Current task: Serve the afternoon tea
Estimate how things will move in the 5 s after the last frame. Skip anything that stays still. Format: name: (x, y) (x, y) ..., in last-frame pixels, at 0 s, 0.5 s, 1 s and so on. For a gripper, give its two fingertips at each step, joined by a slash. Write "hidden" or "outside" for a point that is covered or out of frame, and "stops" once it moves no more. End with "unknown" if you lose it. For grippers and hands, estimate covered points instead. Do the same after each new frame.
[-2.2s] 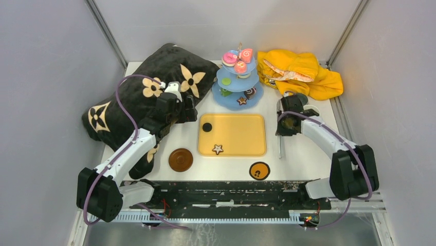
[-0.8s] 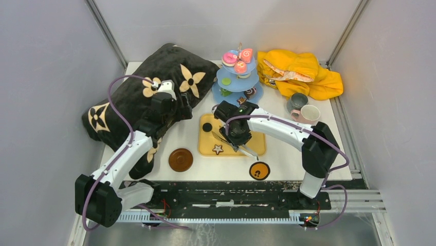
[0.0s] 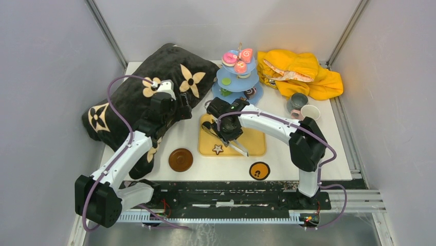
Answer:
metal tongs: (225, 140) (224, 138) (232, 135) (249, 123) (256, 110) (253, 104) (251, 98) (250, 95) (251, 93) (250, 120) (245, 145)
round black cookie: (206, 126) (208, 124) (216, 123) (232, 108) (242, 93) (240, 89) (239, 85) stops
robot's right gripper: (226, 145)/(233, 140) (225, 142)/(231, 138) (231, 139)/(237, 135) (251, 126)/(258, 123) (256, 112)/(262, 110) (252, 104)/(258, 102) (250, 100)/(256, 99) (248, 100)/(257, 98) (251, 96)/(259, 94) (255, 116)/(259, 114) (247, 155)/(250, 152)

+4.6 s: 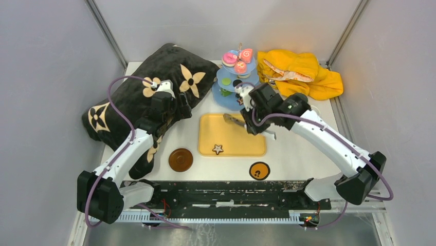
metal tongs: (249, 126) (244, 151) (239, 154) (242, 147) (245, 146) (244, 148) (242, 147) (250, 138) (262, 122) (265, 107) (264, 96)
white-iced star cookie: (217, 149) (217, 149) (216, 149) (218, 138) (218, 138) (218, 138) (221, 135) (231, 125) (243, 105) (250, 92) (252, 81)
robot's right gripper: (249, 130)/(253, 127) (244, 156)/(247, 153) (239, 157)/(242, 155) (240, 149)/(243, 147) (245, 154)/(250, 149) (243, 155)/(248, 149) (242, 154)/(246, 149) (251, 142)/(256, 138) (262, 123)/(268, 120) (267, 111)/(273, 109) (264, 99)/(270, 98)

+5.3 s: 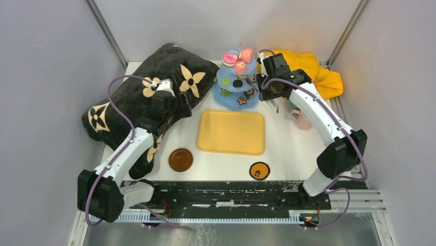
metal tongs: (262, 94) (259, 92) (269, 101) (279, 110) (284, 115) (278, 113) (277, 121) stops
yellow tray: (231, 132) (231, 132) (231, 132) (231, 132) (231, 132) (231, 132) (231, 132) (231, 132) (231, 132) (224, 129) (220, 127)
robot's left gripper: (171, 111)/(190, 107) (171, 111)/(189, 107) (171, 111)/(189, 107) (171, 110)/(190, 106) (173, 109)/(191, 105) (173, 110)/(191, 106) (174, 109)/(192, 106) (192, 118)/(209, 117) (199, 131)/(215, 129) (194, 130)/(211, 127) (188, 127)/(206, 124)
robot's right gripper: (262, 97)/(268, 96) (257, 97)/(266, 95) (261, 94)/(269, 92) (278, 116)/(281, 116) (282, 124)/(286, 124) (277, 121)/(280, 121) (275, 125)/(292, 125) (252, 129)/(268, 130) (251, 146)/(267, 148) (240, 134)/(255, 138) (252, 128)/(270, 130)

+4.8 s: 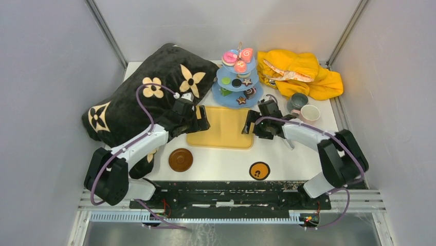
brown wooden coaster: (181, 160) (181, 160) (181, 160) (187, 159) (195, 159) (204, 158) stops
orange coaster with black rim: (260, 171) (260, 171) (260, 171) (260, 171) (260, 171) (256, 171) (249, 171) (248, 171) (247, 169) (243, 164) (243, 162)
robot's left gripper: (191, 128)/(209, 125) (177, 137)/(196, 132) (165, 156)/(183, 148) (170, 162)/(187, 152) (183, 164)/(200, 156) (193, 163)/(210, 158) (192, 162)/(209, 158) (193, 148)/(211, 146) (192, 146)/(210, 145) (191, 146)/(210, 145) (193, 128)/(212, 126)
robot's right gripper: (243, 132)/(259, 135) (260, 149)/(278, 151) (264, 160)/(282, 162) (264, 161)/(282, 162) (261, 165)/(278, 167) (255, 168)/(271, 172) (245, 161)/(259, 165) (253, 176)/(261, 176) (247, 180)/(253, 179) (241, 172)/(247, 171) (277, 127)/(293, 130)

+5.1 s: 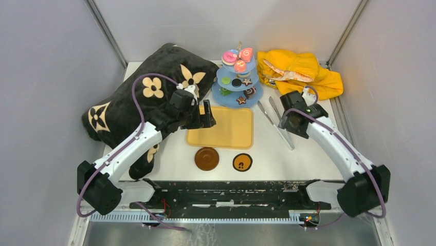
pink mug: hidden (308, 117) (308, 118) hidden hidden (288, 118) (242, 139) (208, 154) stops
robot's left gripper: (197, 124)/(215, 123) (202, 123)/(220, 122) (203, 125)/(220, 124) (204, 124)/(221, 124) (205, 124)/(222, 124) (201, 119)/(219, 119) (181, 112)/(199, 108) (171, 110)/(189, 103) stops
robot's right gripper: (286, 127)/(301, 133) (290, 107)/(299, 117) (292, 111)/(298, 121) (304, 128)/(309, 136) (309, 131)/(310, 132) (285, 126)/(286, 126) (242, 152)/(243, 151) (219, 159)/(220, 157) (216, 158)/(217, 157) (215, 162)/(219, 155) (221, 159)/(231, 145)

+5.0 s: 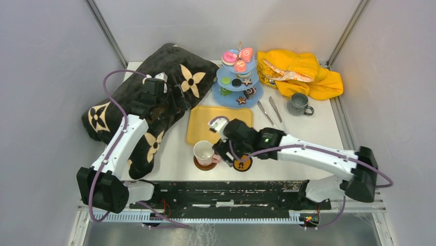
dark grey mug: (298, 104) (298, 104) (298, 104) (297, 105) (296, 106) (296, 107) (299, 109) (275, 111) (252, 144) (243, 158) (242, 159)
robot's right gripper: (223, 157)/(234, 144) (292, 113)/(312, 118) (307, 108)/(323, 115) (303, 101)/(316, 108) (291, 106)/(304, 113) (291, 116)/(300, 118) (298, 118)/(298, 118) (283, 122)/(284, 122) (258, 166)/(259, 165) (254, 167)/(256, 166) (249, 171)/(256, 164)

